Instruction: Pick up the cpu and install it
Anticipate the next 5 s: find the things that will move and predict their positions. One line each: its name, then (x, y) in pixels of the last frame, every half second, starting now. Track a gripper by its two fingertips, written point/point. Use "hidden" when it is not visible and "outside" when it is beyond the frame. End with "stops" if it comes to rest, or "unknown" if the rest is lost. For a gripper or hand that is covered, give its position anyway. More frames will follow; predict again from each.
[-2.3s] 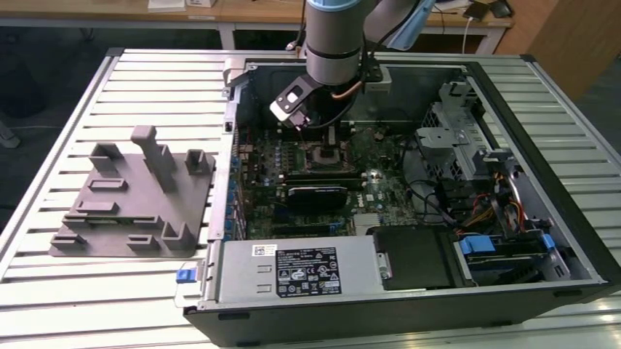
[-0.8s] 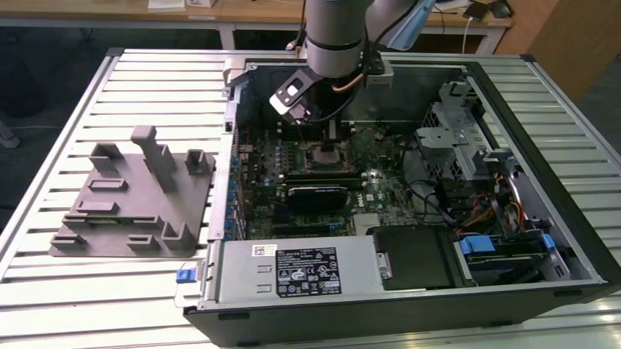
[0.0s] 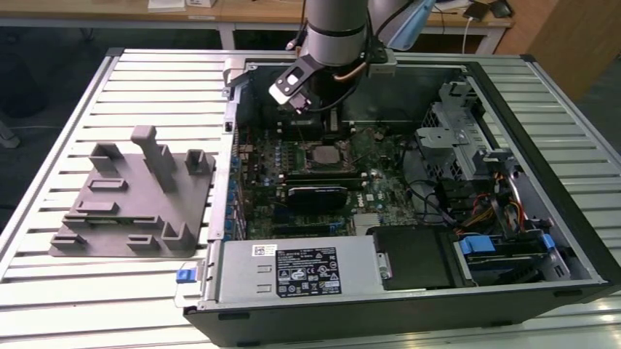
gripper: (328, 147)/(328, 147) (329, 142)/(329, 142) (329, 138)/(329, 138) (329, 137)/(329, 136) (329, 137)/(329, 136) (329, 136)/(329, 136) (329, 136)/(329, 135) (330, 133)/(330, 133) (332, 133)/(332, 132) (342, 133)/(342, 132) (354, 132)/(354, 132)

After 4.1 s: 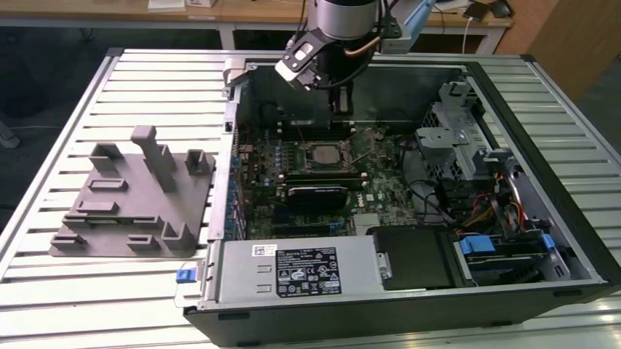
gripper: (334, 133)/(334, 132) (344, 133)/(344, 132) (357, 132)/(357, 132) (369, 132)/(368, 132) (378, 132)/(378, 132) (381, 133)/(381, 133) (382, 137)/(382, 137) (382, 140)/(382, 140) (381, 142)/(381, 142) (380, 142)/(380, 142) (376, 142)/(376, 142)

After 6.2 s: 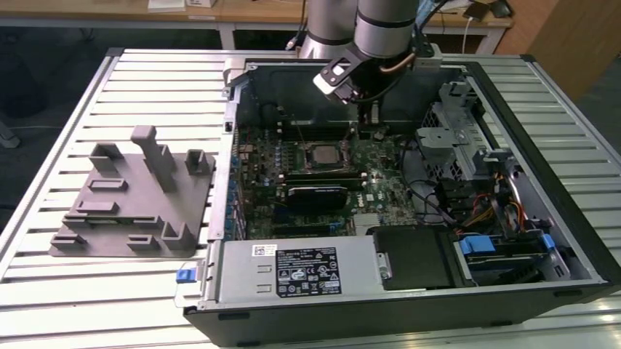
metal CPU socket retention bracket: (348, 142) (345, 142) (338, 147) (328, 154) stops
gripper: (362, 142)/(361, 141) (355, 141)/(355, 141) (352, 141)/(351, 141) (351, 141)/(351, 141) (348, 142)/(348, 142) (341, 144)/(341, 143) (336, 146)/(336, 146) (332, 149)/(332, 149) stops

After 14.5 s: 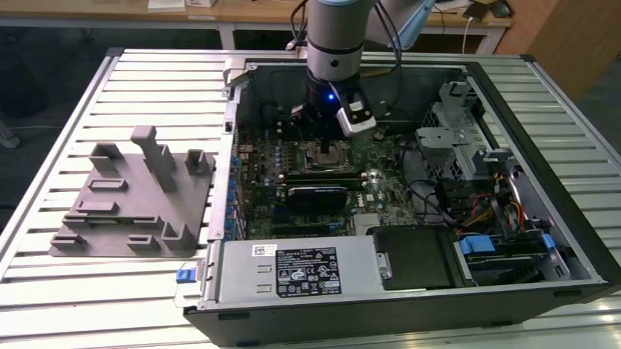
gripper: (325, 153)/(325, 153) (321, 154)/(320, 154) (316, 154)/(316, 154) (313, 155)/(313, 155) stops

